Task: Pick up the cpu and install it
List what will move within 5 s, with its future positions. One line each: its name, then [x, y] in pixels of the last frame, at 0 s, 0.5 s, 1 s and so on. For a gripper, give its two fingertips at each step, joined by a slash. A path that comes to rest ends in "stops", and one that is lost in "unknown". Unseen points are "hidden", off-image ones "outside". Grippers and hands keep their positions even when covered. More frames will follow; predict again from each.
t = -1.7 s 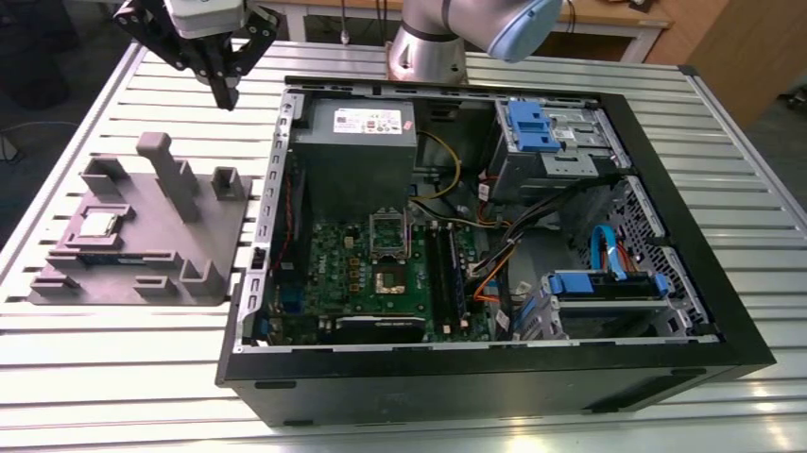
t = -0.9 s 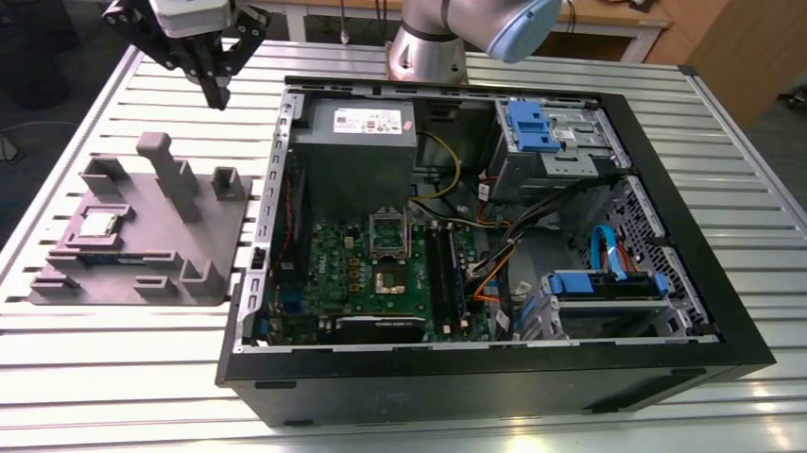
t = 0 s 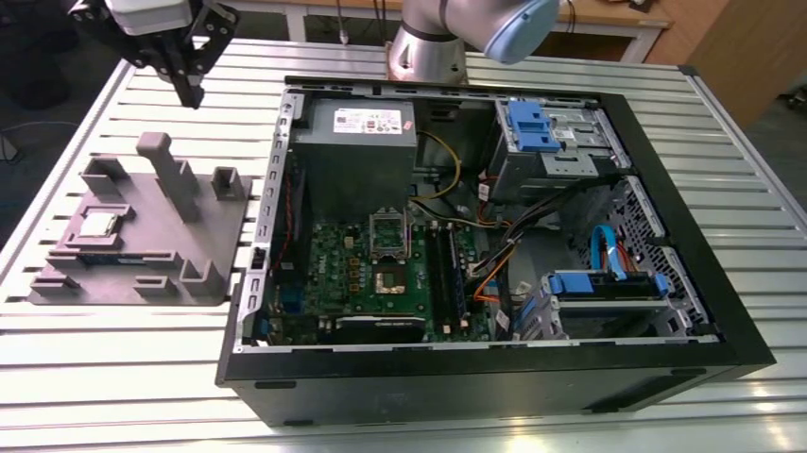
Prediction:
gripper: [197, 109]/[197, 109] [190, 109]/[190, 109] [189, 109]/[189, 109] [187, 109]/[187, 109] [184, 109]/[184, 109] [182, 109]/[182, 109] [180, 109]/[180, 109] [179, 110]/[178, 110] [177, 110]/[177, 110] [175, 110]/[174, 110] [170, 110]/[169, 110]

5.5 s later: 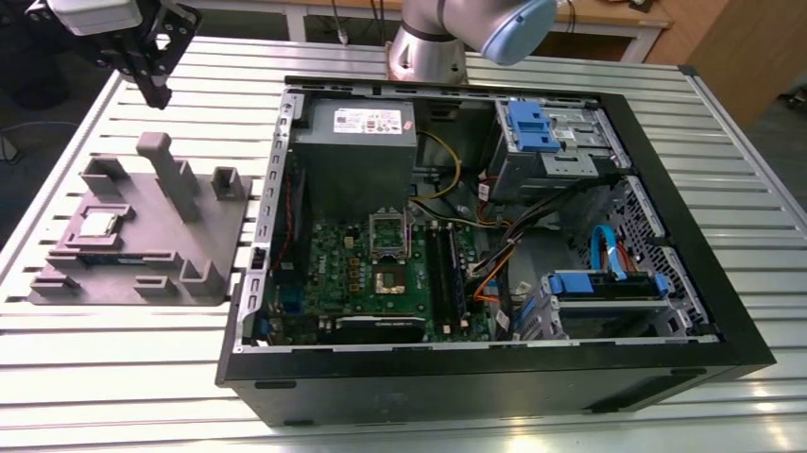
gripper: [164, 111]/[164, 111] [159, 111]/[159, 111] [153, 111]/[153, 111] [149, 111]/[148, 111] [136, 111]/[136, 111] [115, 112]/[115, 112] [91, 112]/[91, 112] [68, 112]/[68, 112] [48, 113]/[48, 113] [30, 114]/[30, 114] [15, 115]/[15, 115]

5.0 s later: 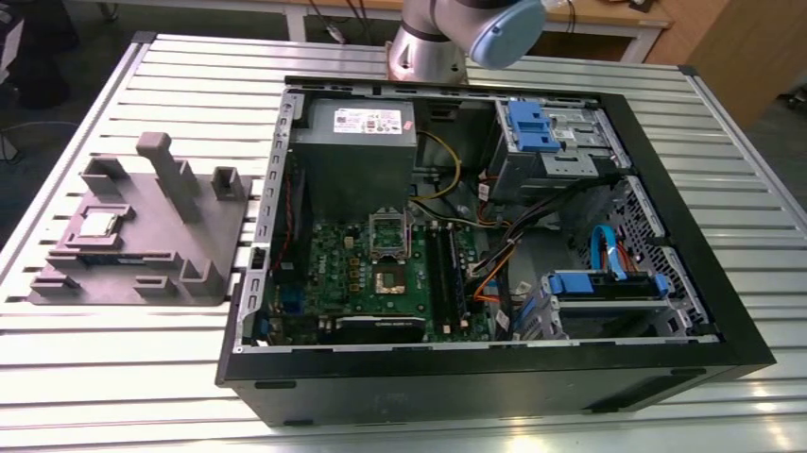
gripper: [15, 115]/[15, 115] [9, 115]/[9, 115] [9, 115]/[8, 115] [9, 115]/[8, 115] [12, 115]/[5, 115] [25, 116]/outside [32, 114]/outside [36, 115]/outside [41, 121]/outside [46, 128]/outside [50, 134]/outside

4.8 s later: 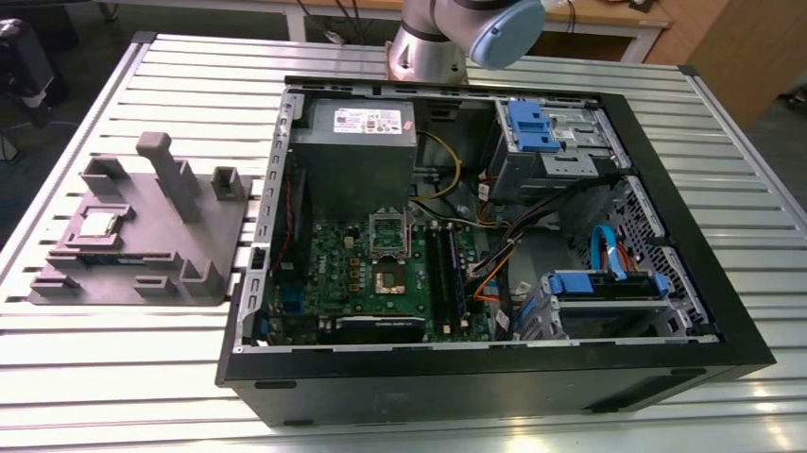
gripper: [48, 132]/outside [54, 138]/outside [58, 145]/[2, 144] [60, 147]/[4, 146] [65, 153]/[10, 152] [70, 159]/[16, 158] [74, 165]/[21, 164] [79, 171]/[25, 171] [85, 176]/[27, 176] [90, 182]/[33, 181] [93, 187]/[37, 186]

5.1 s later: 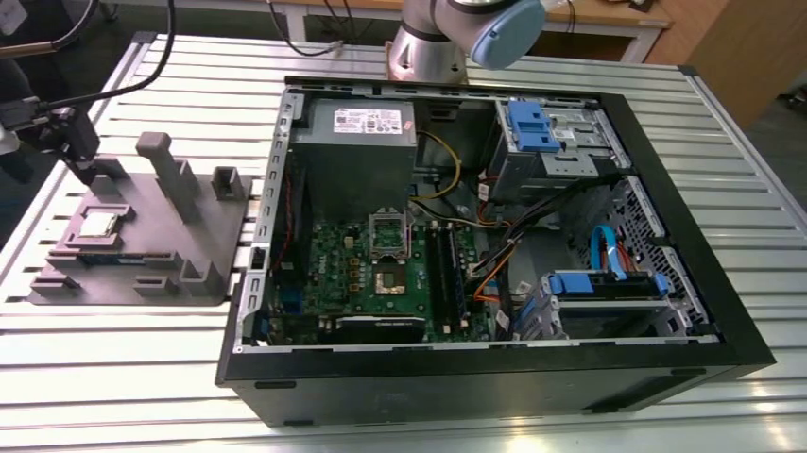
gripper: [94, 188]/[38, 187] [97, 193]/[42, 193] [101, 199]/[47, 199] [105, 205]/[51, 204] [110, 208]/[57, 208] [113, 212]/[61, 211] [117, 217]/[65, 216] [121, 221]/[70, 221] [124, 226]/[74, 226] stops

